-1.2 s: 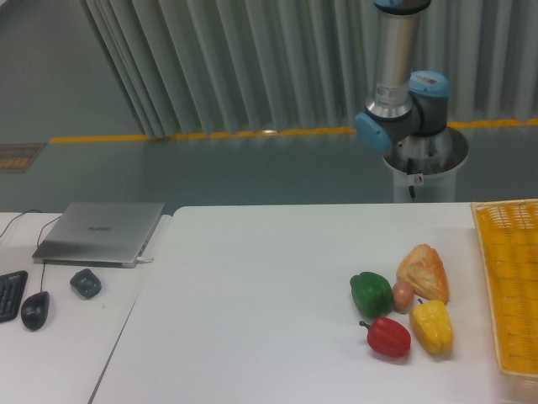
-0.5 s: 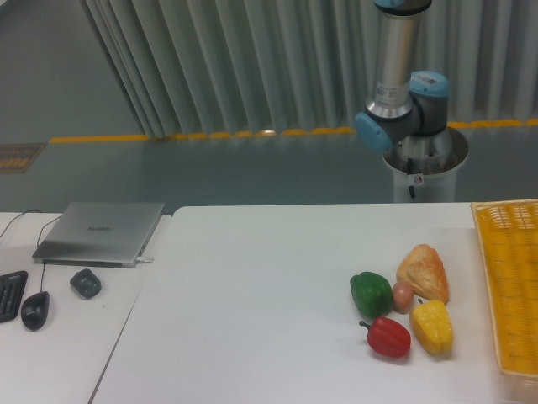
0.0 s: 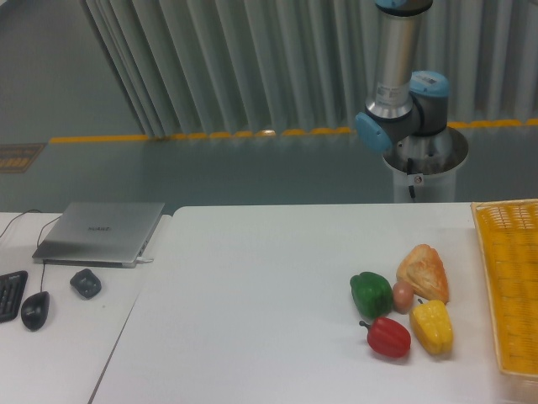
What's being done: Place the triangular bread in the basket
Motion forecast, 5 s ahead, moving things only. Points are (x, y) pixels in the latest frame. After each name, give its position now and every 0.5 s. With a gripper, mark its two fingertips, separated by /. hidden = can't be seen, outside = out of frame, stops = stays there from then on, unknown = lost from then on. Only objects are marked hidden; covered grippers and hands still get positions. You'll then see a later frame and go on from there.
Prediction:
gripper: outside outside outside (504, 227)/(457, 209) (458, 242)/(420, 219) (454, 247)/(418, 223) (442, 258)/(410, 231) (446, 265)/(414, 238) (444, 277)/(413, 249) (447, 278)/(416, 251) (446, 281)/(418, 257)

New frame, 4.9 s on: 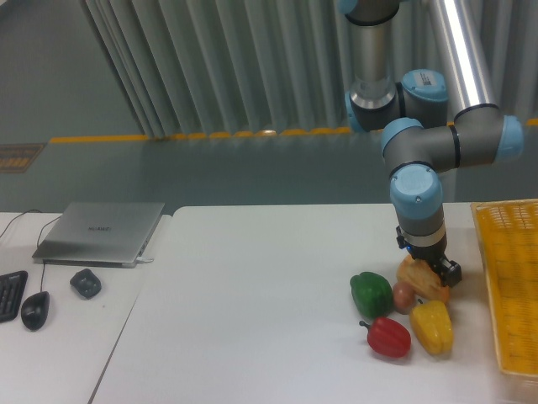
triangular bread: (423, 278) (426, 264) (428, 249) (438, 235) (495, 237) (530, 240) (536, 270) (536, 281) stops
gripper: (447, 282)/(417, 256) (440, 272)/(434, 266) (438, 256)/(438, 256) (442, 226)/(442, 226) (507, 228)/(507, 228) outside outside outside outside outside outside

